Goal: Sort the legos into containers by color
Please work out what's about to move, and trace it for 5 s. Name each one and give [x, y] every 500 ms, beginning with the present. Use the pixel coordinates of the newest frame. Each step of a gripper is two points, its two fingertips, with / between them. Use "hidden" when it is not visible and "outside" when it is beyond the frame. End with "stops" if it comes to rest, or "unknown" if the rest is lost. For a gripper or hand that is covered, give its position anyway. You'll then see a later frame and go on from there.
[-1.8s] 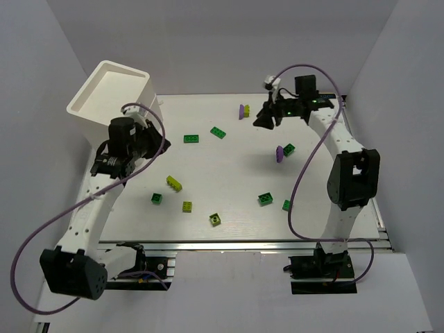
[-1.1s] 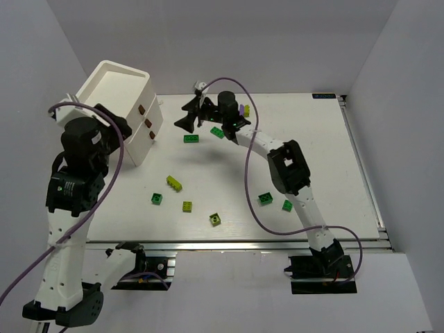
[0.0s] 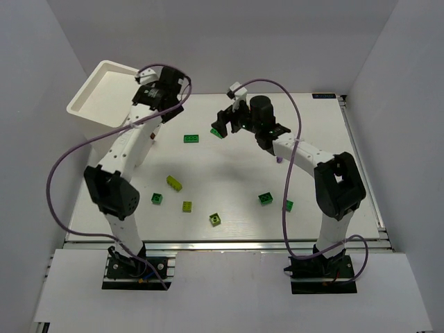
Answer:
white drawer with brown handle: [122, 105] [122, 105] [122, 105] [122, 105] [122, 105] [122, 105] [141, 108] [148, 110] stops
robot's left gripper: [156, 122]/[171, 113] [149, 120]/[162, 115] [145, 116]/[155, 111] [141, 120]/[150, 115] [141, 112]/[148, 108] [144, 110]/[144, 110] [164, 113]/[164, 113] [169, 122]/[185, 117] [186, 138]/[193, 137] [171, 182]/[190, 179] [170, 187]/[183, 184]
robot's right gripper: [213, 124]/[227, 112] [240, 120]/[256, 111] [246, 124]/[261, 115] [251, 123]/[266, 115] [252, 123]/[267, 116] [253, 123]/[269, 116] [253, 123]/[269, 116] [250, 131]/[263, 119] [248, 149]/[251, 140] [246, 153]/[251, 141] [249, 155]/[254, 144]

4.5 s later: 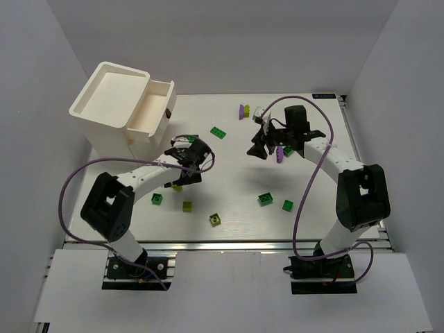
long lime brick: [174, 183] hidden hidden hidden hidden [149, 127] stops
square lime brick: [187, 207] [187, 207] [187, 207] [187, 207] [187, 207] [187, 207] [187, 207] [187, 207] hidden [155, 105] [150, 110]
robot's left gripper: [170, 184]/[189, 181] [171, 187]/[181, 185] [188, 177]/[193, 177] [177, 108]/[182, 107] [151, 108]/[156, 107] [141, 106]/[157, 103] [124, 122]/[138, 115] [122, 141]/[137, 133] [127, 148]/[140, 143] [124, 152]/[138, 147] [127, 151]/[143, 145]
robot's right gripper: [247, 153]/[251, 141] [249, 155]/[254, 144] [251, 160]/[255, 150] [243, 169]/[244, 162] [233, 182]/[233, 169] [218, 199]/[212, 178] [197, 212]/[191, 194] [184, 212]/[183, 198] [182, 189]/[183, 181] [149, 109]/[155, 102] [146, 115]/[151, 108]

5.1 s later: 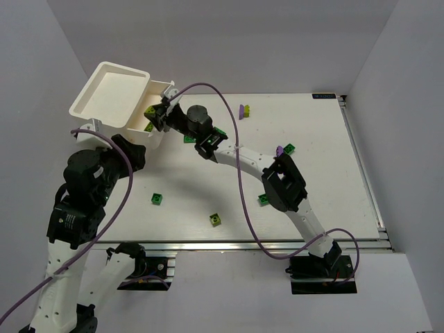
square lime brick: [150, 111] [146, 121] hidden [146, 121] [146, 121] [146, 121] [146, 121] [146, 121] [146, 121] hidden hidden
square lime brick: [215, 219] [215, 219] [215, 219] [215, 219] [216, 219] [216, 219] [222, 191] hidden hidden hidden [152, 110]
robot's left gripper: [128, 151]/[144, 145] [144, 148]/[160, 145] [176, 159]/[185, 158] [206, 210]/[222, 208] [208, 218]/[230, 219] [211, 221]/[224, 222] [219, 177]/[230, 176] [156, 98]/[167, 93] [134, 98]/[147, 91] [158, 97]/[159, 96] [173, 98]/[185, 95]
robot's right gripper: [145, 114]/[151, 107] [141, 120]/[153, 106] [208, 87]/[218, 81] [248, 156]/[261, 146] [252, 156]/[265, 146] [257, 154]/[270, 144] [262, 152]/[272, 145] [263, 150]/[272, 144] [259, 145]/[273, 137] [260, 129]/[271, 124] [239, 101]/[256, 102]

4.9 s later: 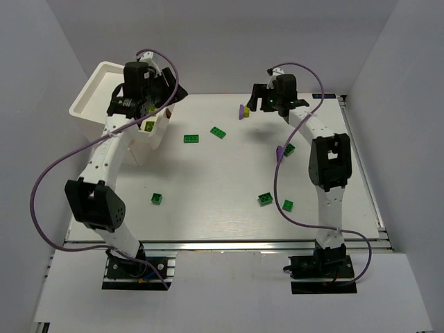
narrow lime brick: [247, 111] hidden hidden hidden hidden [247, 129] [246, 132] [245, 137] [245, 135] [244, 136] [241, 141]
curved purple brick: [241, 112] [241, 112] [241, 112] [241, 112] hidden [243, 134] [243, 137] [242, 142] [242, 141] [242, 141] [239, 146]
robot's left gripper: [174, 97]/[186, 93] [171, 110]/[183, 106] [173, 116]/[185, 112] [174, 117]/[186, 113] [177, 117]/[188, 112] [199, 133]/[209, 127] [221, 147]/[230, 141] [232, 141]/[239, 137] [235, 141]/[241, 137] [239, 142]/[242, 140] [239, 142]/[241, 140]
robot's right gripper: [247, 105]/[264, 105] [231, 108]/[248, 109] [236, 102]/[253, 102] [236, 110]/[252, 110] [240, 112]/[249, 112] [243, 130]/[251, 124] [241, 145]/[245, 135] [238, 144]/[242, 133] stops

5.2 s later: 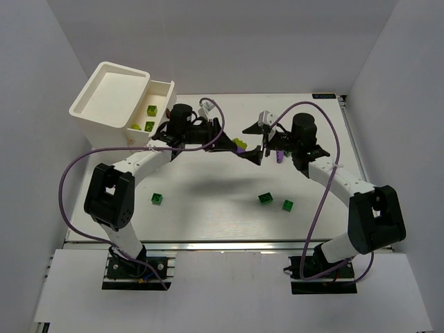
narrow lime brick: [240, 144] [226, 156] [224, 157] [225, 159] [225, 159] [225, 160] [225, 159] [225, 157] [224, 157] [223, 142] [213, 125]
curved purple brick: [237, 148] [224, 164] [221, 164] [221, 166] [222, 166] [222, 166] [222, 166] [222, 165] [222, 165] [216, 169] [208, 171]
robot's left gripper: [233, 148]/[236, 147] [218, 158]/[222, 161] [218, 159]/[221, 164] [218, 159]/[221, 165] [217, 158]/[221, 164] [218, 159]/[222, 165] [219, 160]/[222, 165] [219, 157]/[223, 162] [219, 158]/[222, 164] [213, 160]/[217, 166] [205, 167]/[209, 172]
robot's right gripper: [237, 153]/[242, 132] [242, 158]/[237, 138] [235, 169]/[226, 152] [231, 171]/[222, 156] [228, 168]/[221, 154] [230, 164]/[223, 148] [228, 163]/[221, 148] [226, 165]/[221, 154] [225, 164]/[222, 156] [224, 152]/[222, 146] [215, 133]/[215, 127]

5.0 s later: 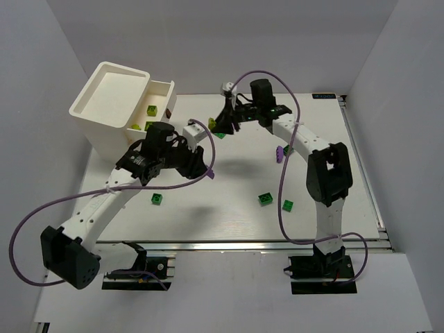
white drawer with brown handle: [148, 110] [148, 110] [148, 110] [148, 110] [148, 110] [148, 110] [148, 110] [148, 110] [145, 109] [133, 108] [124, 107]
narrow lime brick: [212, 124] [177, 103] [148, 110] [147, 115] [157, 112] [157, 112] [157, 112] [157, 112] hidden hidden hidden
curved purple brick: [207, 171] [179, 159] [147, 157] [144, 157] [164, 157] [201, 172] [215, 183] stops
robot's left gripper: [204, 166]/[208, 171] [169, 159]/[177, 162] [135, 157]/[144, 156] [134, 157]/[143, 156] [156, 155]/[164, 155] [199, 172]/[206, 173] [210, 178]/[216, 179] [203, 148]/[216, 151] [176, 126]/[182, 126] [153, 117]/[170, 117] [142, 117]/[159, 116]
robot's right gripper: [212, 130]/[213, 124] [171, 100]/[175, 94] [142, 116]/[146, 109] [142, 120]/[148, 107] [156, 100]/[158, 96] [236, 97]/[238, 96] [244, 130]/[246, 129] [248, 134]/[251, 131] [248, 137]/[251, 134] stops

